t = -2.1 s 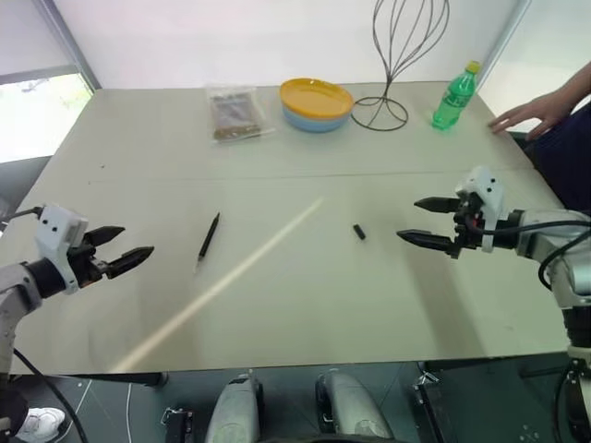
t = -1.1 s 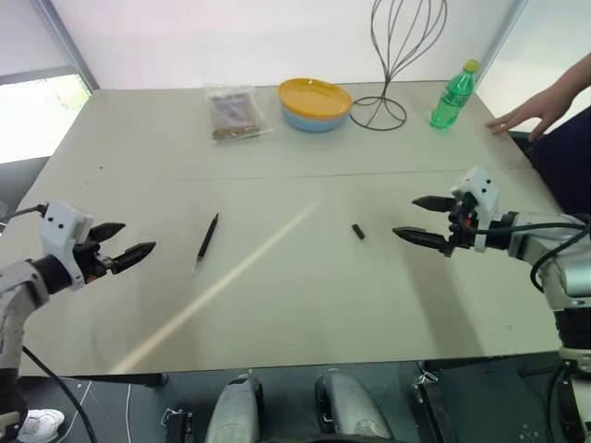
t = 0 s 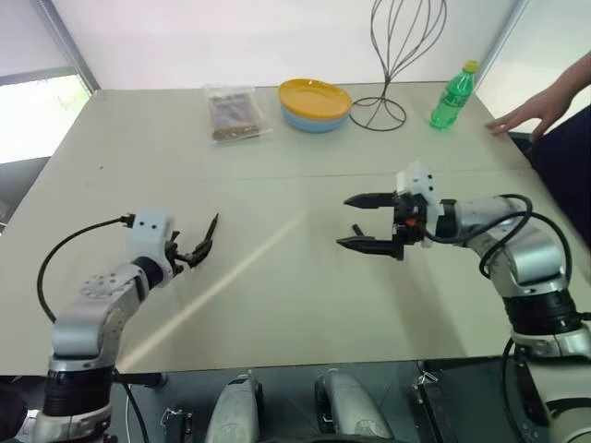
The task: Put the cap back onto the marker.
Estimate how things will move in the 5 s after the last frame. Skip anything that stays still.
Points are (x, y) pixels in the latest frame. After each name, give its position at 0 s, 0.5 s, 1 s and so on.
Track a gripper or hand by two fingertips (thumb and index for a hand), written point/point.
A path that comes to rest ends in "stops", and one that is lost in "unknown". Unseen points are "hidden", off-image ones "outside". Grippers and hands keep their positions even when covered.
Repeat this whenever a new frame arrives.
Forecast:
black marker: (207, 242) (207, 242) (199, 233) (190, 221) (185, 213) (195, 219) (200, 225) (205, 230) (227, 227) (251, 222) (265, 219)
black marker cap: (358, 232) (358, 232) hidden hidden hidden (358, 232) (354, 230) (348, 228) (332, 219) (318, 218) (311, 217)
left gripper: (179, 232)/(212, 241) (183, 233)/(216, 236) (187, 224)/(210, 228) (191, 213)/(202, 218) (196, 206)/(198, 211) (205, 214)/(208, 219) (211, 220)/(213, 226) (215, 224)/(218, 231) (238, 222)/(239, 229) (262, 217)/(263, 224) (275, 214)/(276, 221)
right gripper: (344, 202)/(336, 241) (338, 201)/(330, 239) (348, 201)/(334, 235) (360, 200)/(339, 228) (369, 203)/(343, 225) (363, 225)/(343, 238) (357, 228)/(343, 238) (349, 225)/(343, 232) (332, 215)/(329, 224) (318, 214)/(316, 222) (311, 213)/(309, 221)
human hand on the left: (532, 141)/(493, 134) (536, 140)/(495, 134) (522, 129)/(488, 123) (505, 117)/(481, 109) (492, 107)/(475, 98) (488, 104)/(470, 97) (488, 104)/(468, 99) (488, 106)/(467, 101) stops

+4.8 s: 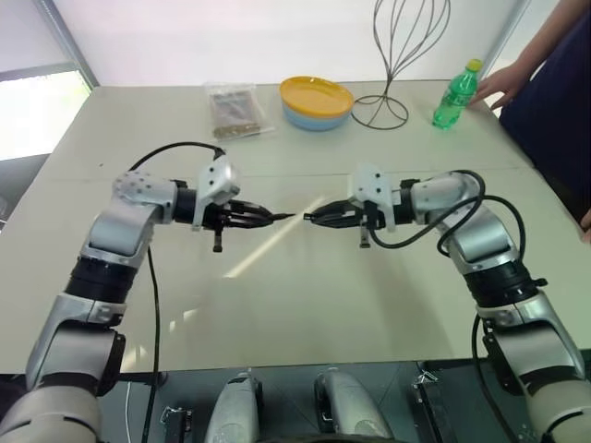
black marker cap: (312, 217) (308, 216) (309, 216) (304, 220) (303, 221) (304, 221) (303, 220) (299, 223) (294, 217) (296, 219) (282, 214)
right gripper: (312, 213)/(310, 221) (308, 212)/(307, 221) (309, 212)/(307, 221) (304, 217)/(302, 226) (303, 218)/(301, 226) (304, 217)/(302, 225) (303, 216)/(301, 225) (301, 219)/(300, 227) (296, 213)/(294, 221) (293, 212)/(293, 223) (315, 163)/(308, 198)

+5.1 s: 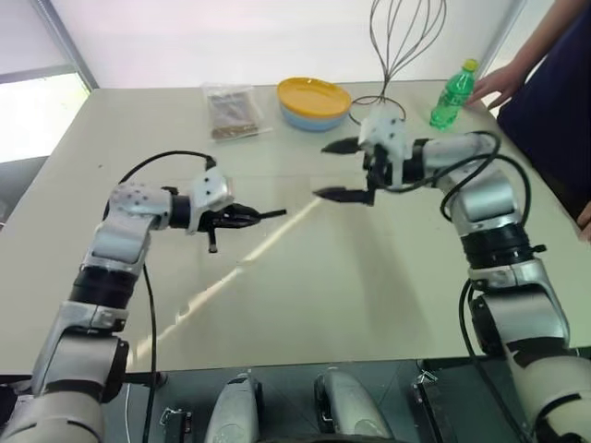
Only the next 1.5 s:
black marker: (250, 219) (207, 232) (209, 243) (208, 244)
black marker cap: (278, 212) (219, 208) (218, 221) (217, 221)
left gripper: (260, 214)/(260, 221) (211, 221)/(217, 223) (205, 232)/(224, 233) (191, 221)/(227, 231)
right gripper: (320, 150)/(312, 192) (307, 180)/(304, 221) (302, 191)/(299, 233) (312, 186)/(306, 226)

